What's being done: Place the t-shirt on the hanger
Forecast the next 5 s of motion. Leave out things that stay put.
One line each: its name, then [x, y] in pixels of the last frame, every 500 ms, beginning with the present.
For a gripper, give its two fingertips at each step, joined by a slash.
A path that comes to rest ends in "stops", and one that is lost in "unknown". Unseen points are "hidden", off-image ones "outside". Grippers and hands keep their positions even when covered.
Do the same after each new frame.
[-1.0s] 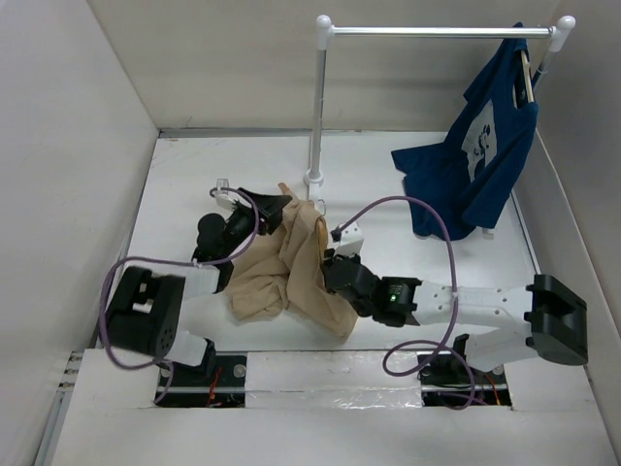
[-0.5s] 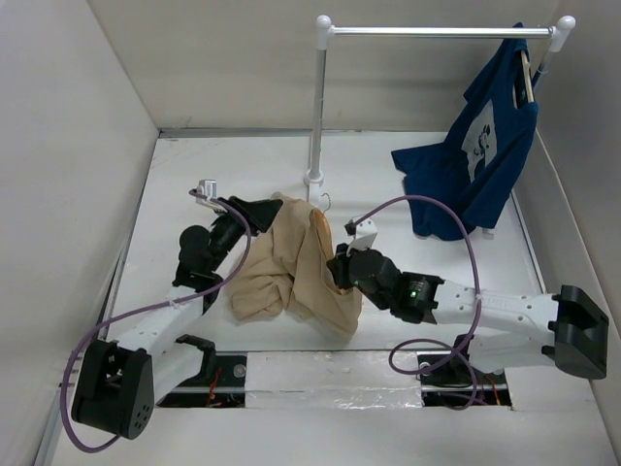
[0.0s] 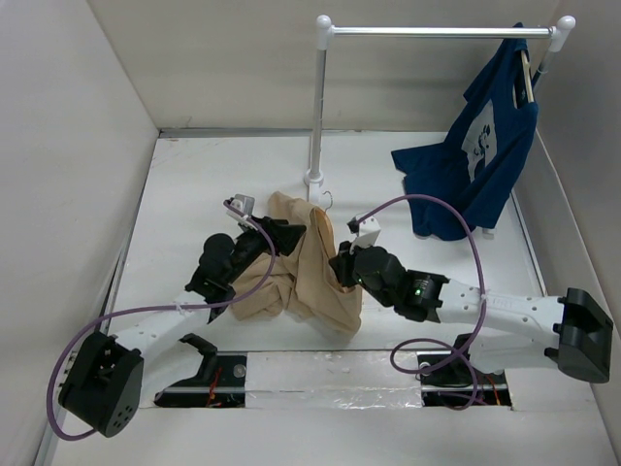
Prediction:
tan t-shirt: [296, 266] [297, 266] [298, 267] [299, 268] [299, 268] [302, 270] [325, 270] [358, 251] [405, 231] [434, 198] [436, 188]
wooden hanger with metal hook: [318, 228] [320, 229] [322, 231] [323, 231] [323, 231] [329, 229] [348, 190] [386, 156] [460, 122] [482, 92] [484, 79]
robot's left gripper: [286, 220]/[303, 225] [297, 212]/[304, 214] [297, 205]/[305, 208] [295, 222]/[310, 228] [304, 219]/[307, 220] [300, 190]/[303, 191] [294, 156]/[297, 156] [281, 152]/[294, 155] [298, 214]/[300, 215] [303, 234]/[304, 235] [304, 236]/[306, 237]
robot's right gripper: [330, 259]/[333, 258] [332, 258]/[334, 257] [338, 259]/[340, 258] [337, 260]/[339, 259] [337, 260]/[339, 259] [341, 263]/[344, 262] [370, 216]/[373, 215] [399, 196]/[402, 195] [469, 146]/[472, 146] [492, 114]/[495, 115] [491, 98]/[494, 99]

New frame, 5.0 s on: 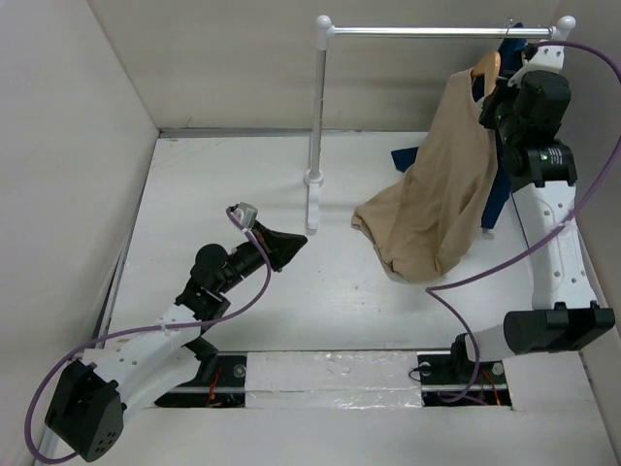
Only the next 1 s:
tan t-shirt: [436, 188] [434, 184] [446, 181]
robot's right gripper: [491, 98]/[494, 99] [488, 110]/[491, 110] [489, 108]/[522, 124]

